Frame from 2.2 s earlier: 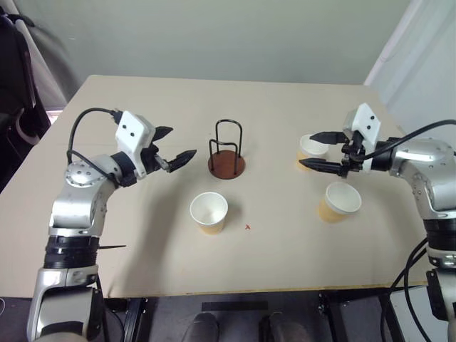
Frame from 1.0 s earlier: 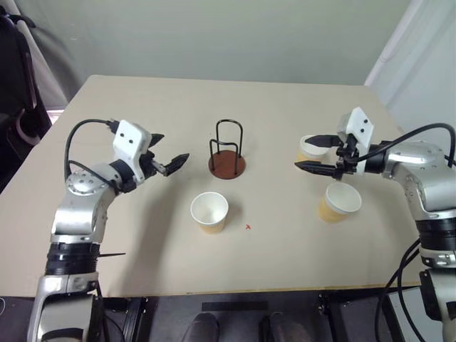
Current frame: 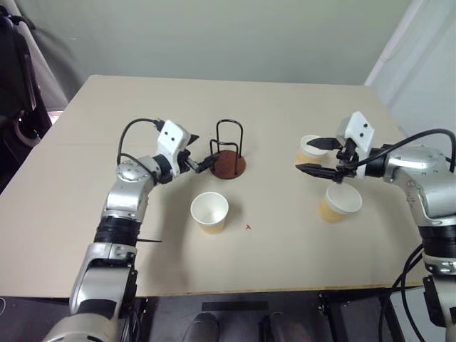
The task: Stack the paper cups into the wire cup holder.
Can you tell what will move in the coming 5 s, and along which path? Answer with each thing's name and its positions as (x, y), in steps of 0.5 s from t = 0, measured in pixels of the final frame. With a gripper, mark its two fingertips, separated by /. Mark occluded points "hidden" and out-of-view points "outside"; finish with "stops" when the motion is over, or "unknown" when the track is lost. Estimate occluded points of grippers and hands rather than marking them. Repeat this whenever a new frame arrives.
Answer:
wire cup holder with wooden base: (227, 152) (229, 153) (234, 153) (241, 151) (247, 148) (266, 156) (283, 170) (296, 182) (292, 191) (288, 194) (284, 197)
left gripper: (199, 136)/(219, 154) (215, 146)/(226, 156) (226, 152)/(230, 156) (233, 150)/(237, 153) (240, 148)/(243, 151) (258, 154)/(261, 157) (275, 166)/(278, 169) (288, 177)/(291, 180) (286, 185)/(288, 189) (275, 170)/(281, 185) (264, 155)/(275, 182)
right gripper: (306, 143)/(295, 166) (307, 144)/(295, 167) (310, 144)/(298, 167) (316, 145)/(305, 169) (322, 146)/(311, 171) (331, 151)/(320, 176) (341, 156)/(329, 181) (348, 159)/(336, 184) (348, 157)/(336, 182) (347, 154)/(334, 179) (345, 151)/(332, 176)

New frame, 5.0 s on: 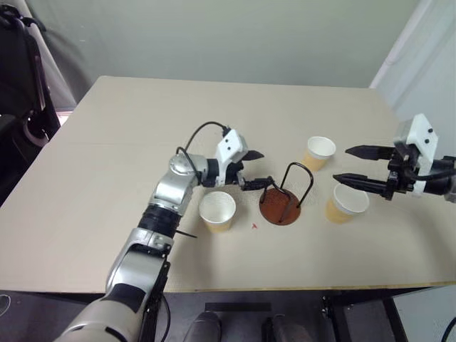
paper cup: (318, 154) (318, 154) (318, 154) (318, 154) (318, 154) (318, 154) (319, 154) (320, 154) (319, 148) (315, 135) (307, 131)
left gripper: (264, 155)/(275, 182) (253, 152)/(264, 177) (249, 156)/(258, 184) (243, 151)/(251, 178) (243, 146)/(253, 172) (244, 137)/(255, 163) (241, 139)/(252, 166) (238, 142)/(248, 169) stops
right gripper: (345, 151)/(332, 176) (341, 146)/(328, 171) (338, 147)/(326, 171) (335, 144)/(322, 169) (333, 142)/(321, 167) (325, 140)/(314, 163) (323, 147)/(314, 163) (320, 154)/(314, 164) (320, 151)/(312, 158) (319, 139)/(310, 148) (313, 138)/(304, 148)

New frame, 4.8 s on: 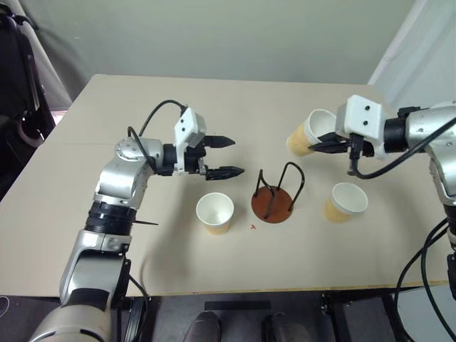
paper cup: (312, 133) (300, 129) (299, 144) (298, 158) (276, 189) stops
paper cup: (347, 202) (347, 202) (347, 202) (347, 202) (347, 202) (347, 202) (347, 202) (347, 202) (346, 202) (344, 188) (342, 138)
left gripper: (236, 143)/(245, 170) (236, 143)/(245, 170) (236, 143)/(245, 170) (235, 143)/(244, 170) (235, 143)/(244, 170) (237, 142)/(246, 170) (241, 141)/(249, 170) (237, 145)/(239, 177) (237, 144)/(241, 176) (235, 146)/(237, 179) (225, 155)/(224, 188)
right gripper: (316, 139)/(308, 148) (308, 138)/(297, 150) (305, 153)/(297, 164) (302, 168)/(296, 178) (290, 168)/(296, 195) (298, 161)/(301, 195) (330, 172)/(328, 202) (343, 187)/(341, 216) (344, 202)/(343, 213) (347, 194)/(342, 201) (348, 145)/(339, 154)

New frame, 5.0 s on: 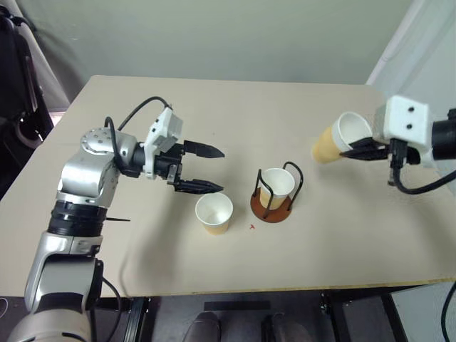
paper cup: (342, 138) (316, 147) (291, 157) (288, 170) (278, 182) (276, 184) (274, 183) stops
paper cup: (215, 212) (214, 213) (212, 213) (212, 213) (212, 213) (212, 213) (210, 214) (208, 214) (207, 214) (212, 213) (216, 201)
left gripper: (225, 155)/(224, 188) (226, 155)/(225, 188) (226, 155)/(226, 187) (225, 154)/(226, 187) (225, 154)/(225, 187) (223, 154)/(223, 186) (205, 156)/(203, 189) (189, 157)/(187, 191) (179, 163)/(176, 197) (175, 166)/(172, 200) (177, 166)/(173, 200)
right gripper: (348, 145)/(339, 154) (323, 156)/(316, 165) (299, 167)/(294, 177) (295, 177)/(291, 187) (281, 173)/(284, 195) (265, 167)/(270, 194) (239, 173)/(245, 199) (226, 192)/(235, 215) (223, 203)/(234, 223) (221, 213)/(231, 227) (223, 210)/(224, 216)

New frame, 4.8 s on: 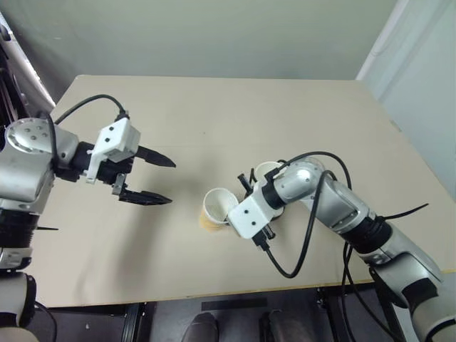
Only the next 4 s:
paper cup: (219, 209) (212, 188) (238, 161) (265, 142) (285, 157) (282, 170) (280, 176) stops
left gripper: (177, 166)/(172, 200) (178, 166)/(175, 201) (182, 164)/(178, 199) (185, 163)/(182, 197) (189, 162)/(186, 196) (191, 162)/(187, 195) (202, 156)/(200, 189) (206, 135)/(217, 159) (193, 118)/(216, 132)
right gripper: (226, 219)/(227, 224) (219, 198)/(219, 204) (246, 172)/(245, 179) (273, 154)/(271, 161) (292, 169)/(292, 175) (289, 177)/(294, 190) (282, 143)/(282, 167) (310, 114)/(297, 132) (343, 123)/(323, 128)

